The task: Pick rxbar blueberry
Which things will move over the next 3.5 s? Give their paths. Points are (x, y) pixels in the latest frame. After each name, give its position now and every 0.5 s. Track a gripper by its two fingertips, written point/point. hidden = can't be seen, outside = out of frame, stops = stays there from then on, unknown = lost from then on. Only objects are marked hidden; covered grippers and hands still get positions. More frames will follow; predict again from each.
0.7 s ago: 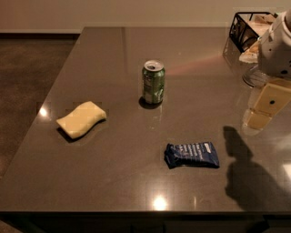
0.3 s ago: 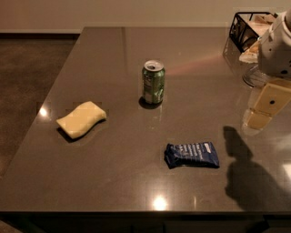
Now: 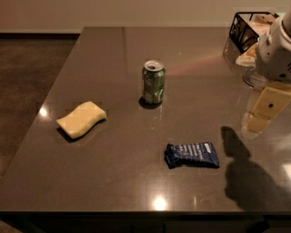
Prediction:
blue snack bar: (192, 155) (192, 155) (192, 155) (192, 155) (192, 155) (192, 158) (191, 155) (198, 144)
robot gripper: (236, 62)/(248, 136) (227, 79)/(241, 153) (210, 98)/(225, 170) (194, 112)/(209, 185) (186, 127)/(198, 179) (183, 142)/(189, 171) (183, 141)/(187, 163) (190, 128)/(193, 153)

